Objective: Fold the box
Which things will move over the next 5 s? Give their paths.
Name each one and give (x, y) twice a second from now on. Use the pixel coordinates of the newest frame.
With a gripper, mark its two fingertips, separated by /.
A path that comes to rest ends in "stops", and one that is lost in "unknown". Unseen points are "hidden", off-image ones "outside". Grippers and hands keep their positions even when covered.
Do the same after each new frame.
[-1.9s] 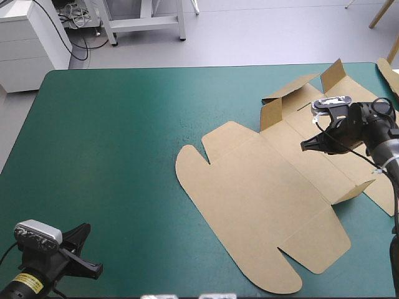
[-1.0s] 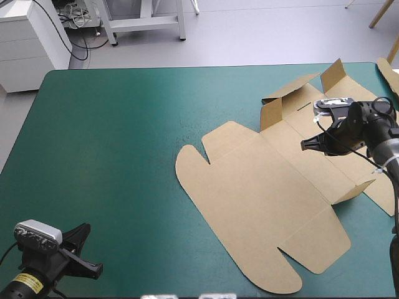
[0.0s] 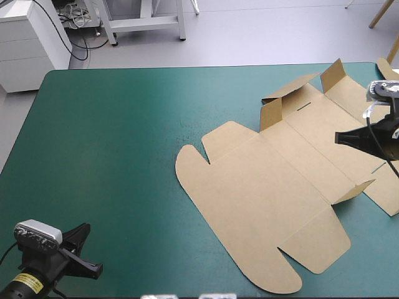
right gripper: (356, 142)/(382, 142) (356, 157)/(379, 162) (356, 173)/(376, 182) (358, 186)/(375, 199) (360, 188)/(377, 201) (360, 185)/(376, 197) (358, 189)/(373, 201) (352, 191)/(367, 203) (348, 193)/(359, 201) (349, 197)/(354, 200) (354, 180)/(357, 182)

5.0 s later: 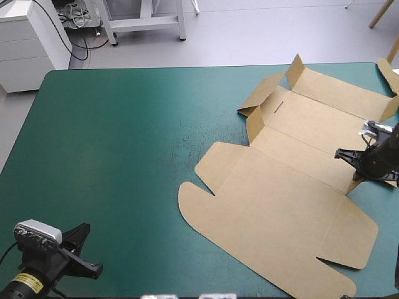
brown cardboard box: (296, 181) (278, 178) (229, 185) (213, 201) (215, 204) (221, 202) (226, 200) stops
right gripper: (354, 178)/(357, 179) (327, 157)/(331, 157) (262, 140)/(265, 138) (223, 149)/(224, 146) (216, 147)/(217, 141) (216, 143)/(218, 133) (215, 138)/(218, 124) (234, 127)/(242, 109) (268, 143)/(280, 123) (300, 186)/(311, 168) (313, 216)/(320, 208)

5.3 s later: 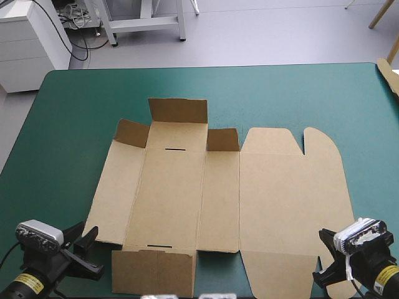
brown cardboard box: (227, 200) (227, 200) (227, 200) (227, 200) (227, 200) (227, 200) (227, 200) (227, 200) (218, 200) (208, 199) (201, 194)
left gripper: (83, 222)/(97, 227) (77, 209)/(102, 217) (95, 193)/(111, 202) (109, 177)/(112, 193) (96, 166)/(96, 184) (86, 169)/(90, 183) (92, 188)/(101, 196) (116, 202)/(122, 207) (114, 196)/(118, 200) (107, 183)/(109, 186) (122, 131)/(123, 134)

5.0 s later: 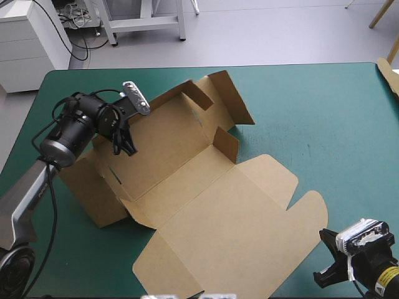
brown cardboard box: (199, 194) (225, 205) (230, 211) stops
left gripper: (118, 132)/(120, 135) (170, 127)/(171, 131) (186, 133)/(187, 137) (187, 135)/(187, 140) stops
right gripper: (320, 232)/(324, 229) (320, 232)/(324, 229) (322, 230)/(330, 225) (317, 230)/(337, 221) (338, 217)/(363, 209) (347, 177)/(378, 173) (327, 121)/(358, 118) (319, 95)/(344, 94) (306, 94)/(329, 91) (297, 101)/(318, 97) (297, 117)/(315, 113)

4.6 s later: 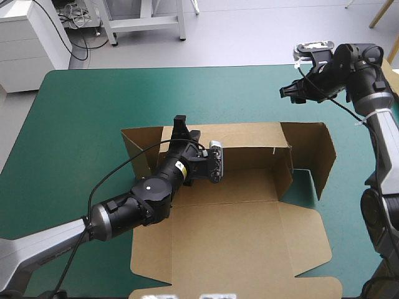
brown cardboard box: (229, 212) (228, 212) (227, 213) (225, 214) (226, 214) (225, 214) (223, 214) (219, 212) (218, 208) stops
left gripper: (188, 136)/(188, 140) (188, 136)/(188, 140) (188, 136)/(188, 140) (188, 136)/(188, 140) (188, 136)/(188, 140) (188, 136)/(188, 140) (188, 135)/(188, 140) (195, 131)/(192, 147) (202, 131)/(197, 157) (206, 149)/(201, 172) (231, 132)/(223, 159)
right gripper: (295, 102)/(317, 98) (297, 119)/(315, 116) (298, 138)/(311, 135) (293, 164)/(300, 162) (290, 172)/(296, 170) (274, 172)/(284, 169) (272, 166)/(279, 164) (269, 162)/(275, 161) (267, 158)/(273, 156) stops

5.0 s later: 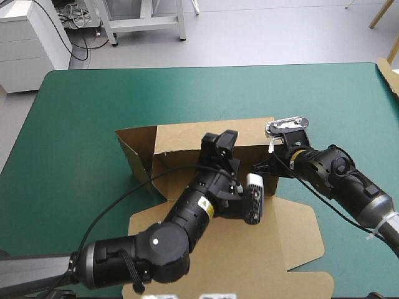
brown cardboard box: (220, 209) (230, 206) (240, 202) (244, 205) (247, 208) (246, 208) (245, 207) (246, 207) (248, 198) (253, 175) (260, 165)
left gripper: (232, 131)/(224, 158) (168, 133)/(165, 149) (103, 134)/(107, 139) (85, 175)/(90, 178) (77, 225)/(81, 227) (75, 232)/(80, 234) (75, 232)/(80, 234) (75, 232)/(80, 234) (75, 232)/(80, 234) (74, 231)/(82, 236) (69, 229)/(91, 240)
right gripper: (270, 158)/(276, 156) (280, 147)/(286, 146) (291, 136)/(295, 136) (286, 132)/(291, 131) (279, 128)/(284, 127) (287, 125)/(300, 123) (297, 124)/(318, 120) (283, 149)/(301, 146) (290, 145)/(295, 144) (302, 124)/(307, 124) (317, 116)/(322, 115)

